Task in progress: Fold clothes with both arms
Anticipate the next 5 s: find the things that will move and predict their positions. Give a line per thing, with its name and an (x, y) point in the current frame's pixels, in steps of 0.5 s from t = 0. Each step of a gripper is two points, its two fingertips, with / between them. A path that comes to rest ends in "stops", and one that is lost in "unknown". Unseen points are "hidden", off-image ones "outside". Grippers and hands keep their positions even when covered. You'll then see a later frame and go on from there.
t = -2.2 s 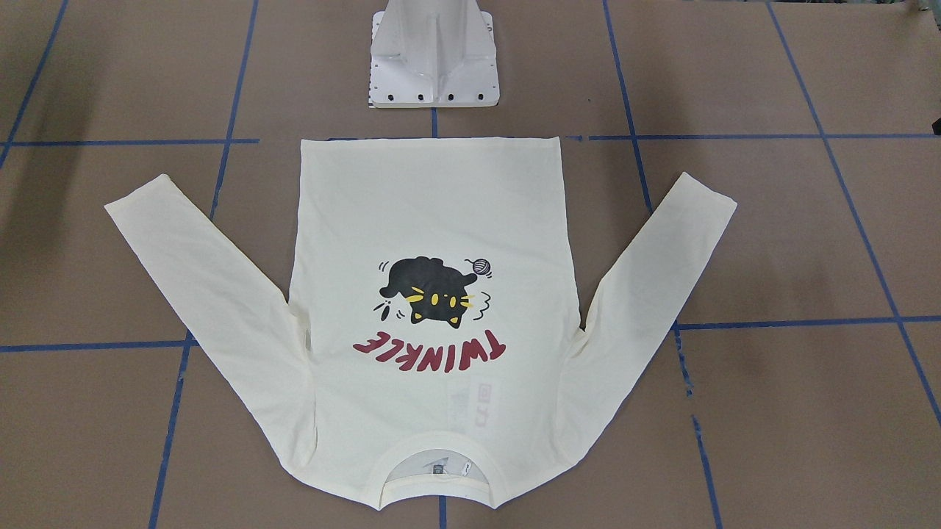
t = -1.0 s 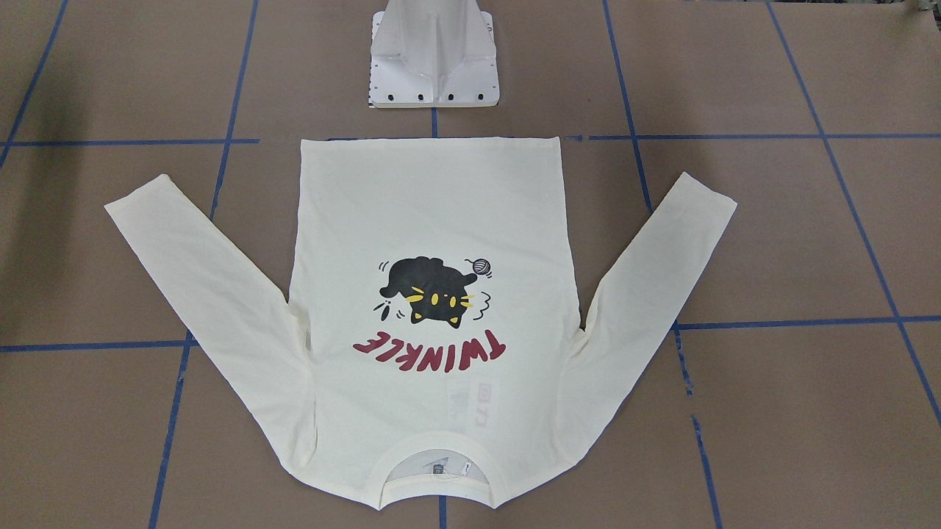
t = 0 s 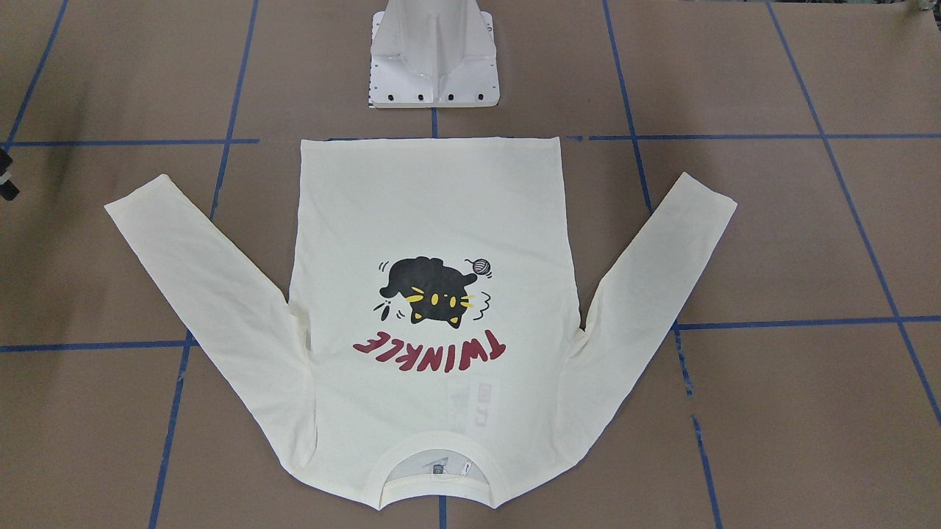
cream long-sleeved shirt with cat print: (431, 317) (431, 317) (431, 317) (431, 317) (431, 317) (431, 317) (434, 318) (441, 320) (448, 320) (455, 320) (462, 319)
robot's right gripper: (12, 198)/outside (115, 208)/(77, 209) (122, 215)/(93, 215) (118, 218)/(93, 218) (125, 215)/(101, 215) (119, 214)/(114, 214) (133, 204)/(132, 205) (211, 237)/(210, 237) (284, 258)/(283, 258) (425, 299)/(424, 299) (518, 316)/(517, 316)

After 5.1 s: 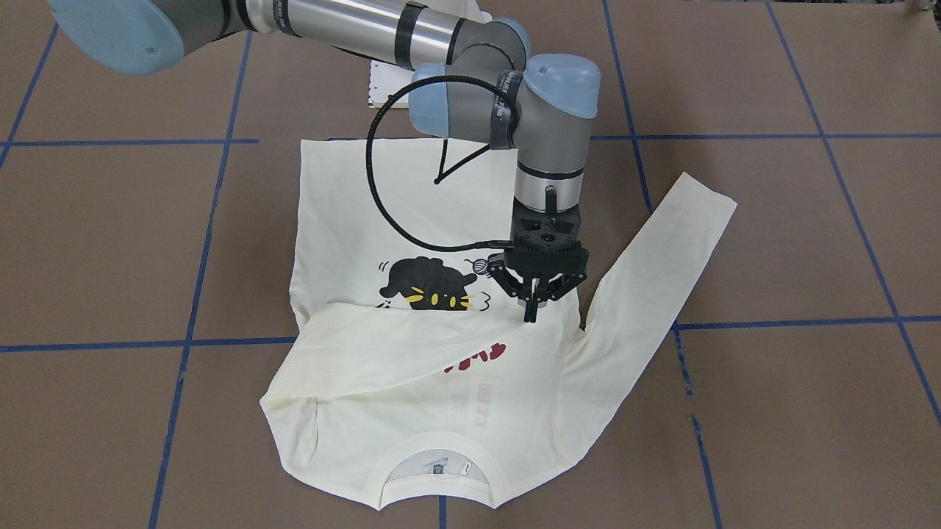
robot's left gripper: outside outside outside outside/(938, 178) (906, 209)/(845, 185) (781, 203)/(733, 183) (727, 194)/(686, 176) (712, 188)/(678, 173) (707, 188)/(679, 176) stops
robot's right gripper: (529, 319)/(528, 319) (556, 322)/(542, 320) (582, 309)/(524, 298) (480, 293)/(410, 283) (290, 269)/(216, 275) (138, 241)/(64, 257) (68, 216)/outside (60, 214)/outside stops

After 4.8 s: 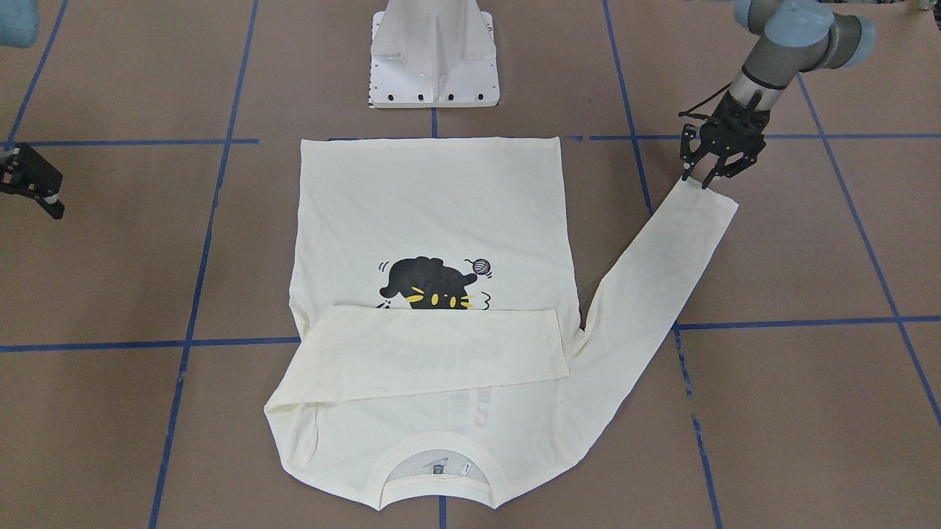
cream long-sleeved shirt with cat print: (463, 319) (463, 319) (463, 319) (463, 319) (463, 319) (456, 320) (447, 321) (439, 322) stops
robot's left gripper: (700, 188)/(684, 181) (702, 188)/(679, 178) (700, 188)/(680, 179) (692, 187)/(692, 187) (691, 188)/(691, 187) (664, 234)/(664, 233) (558, 283)/(558, 282) (416, 344)/(415, 344) (336, 331)/(335, 331) (335, 317)/(304, 303) (410, 300)/(354, 272)
robot's right gripper: (59, 215)/outside (59, 215)/outside (59, 215)/outside (59, 216)/outside (58, 216)/outside (55, 217)/outside (51, 218)/outside (48, 218)/outside (43, 219)/outside (45, 221)/outside (101, 245)/(25, 259)

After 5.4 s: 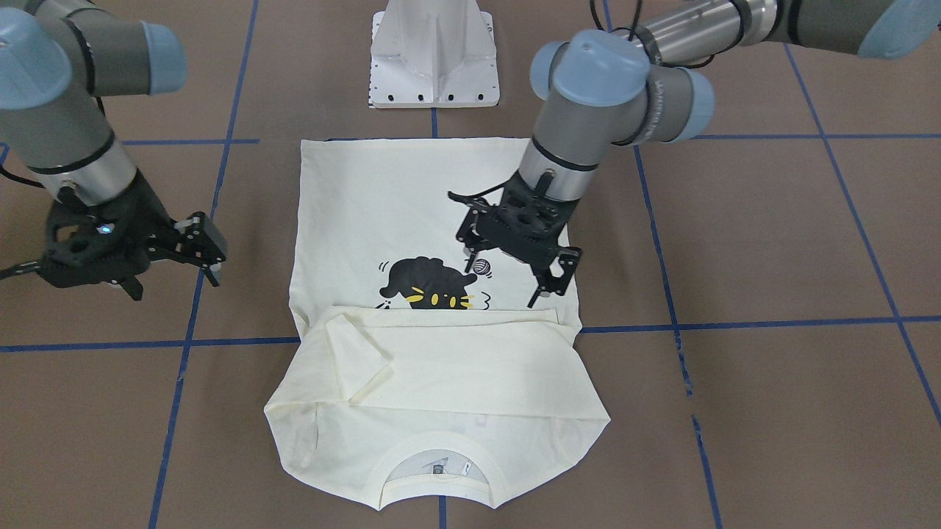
robot's left gripper: (522, 302)/(466, 271) (655, 317)/(598, 279) (679, 314)/(623, 276) (682, 313)/(626, 276) (682, 314)/(627, 276) (683, 313)/(628, 276) (685, 312)/(629, 275) (683, 309)/(627, 271) stops
robot's right gripper: (212, 280)/(140, 293) (341, 331)/(279, 336) (400, 348)/(350, 348) (399, 359)/(370, 357) (391, 361)/(367, 358) (388, 362)/(365, 360) (380, 361)/(376, 360) (357, 367)/(356, 367) (315, 380)/(315, 380) (297, 390)/(295, 390) (318, 381)/(268, 388)

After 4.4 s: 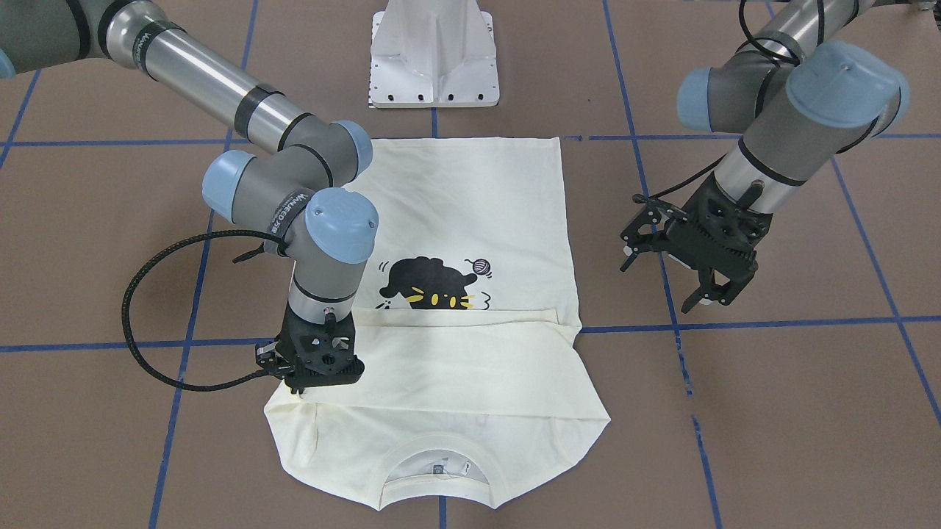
robot's left gripper: (681, 307)/(625, 270) (679, 305)/(622, 269) (672, 260)/(615, 229) (613, 181)/(563, 160) (560, 152)/(530, 146) (561, 143)/(535, 141) (562, 145)/(540, 144) (560, 146)/(542, 145) (560, 147)/(545, 146) (563, 148)/(549, 147) (556, 146)/(555, 146)
robot's right gripper: (297, 389)/(296, 389) (317, 388)/(275, 393) (294, 308)/(231, 313) (283, 210)/(236, 211) (296, 158)/(262, 155) (305, 147)/(273, 144) stops

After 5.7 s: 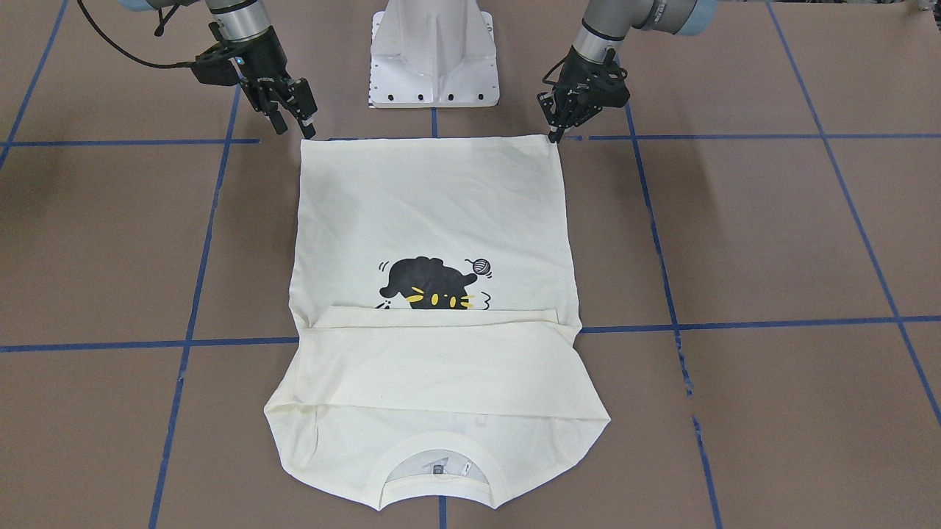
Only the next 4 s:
cream long-sleeved shirt with cat print: (435, 322) (435, 322) (435, 322) (435, 322) (435, 321) (434, 319) (439, 245) (443, 227) (447, 252)
robot's left gripper: (553, 143)/(552, 143) (552, 143)/(552, 143) (555, 145)/(555, 145) (555, 145)/(555, 145) (555, 145)/(555, 144) (554, 139)/(554, 139) (563, 49)/(562, 49) (580, 32)/(579, 32) (599, 135)/(598, 135)
robot's right gripper: (311, 139)/(284, 135) (309, 137)/(284, 131) (315, 143)/(294, 138) (317, 149)/(298, 144) (309, 149)/(304, 148) (306, 140)/(305, 140) (291, 66)/(291, 66) (278, 46)/(277, 46) (276, 123)/(274, 122)

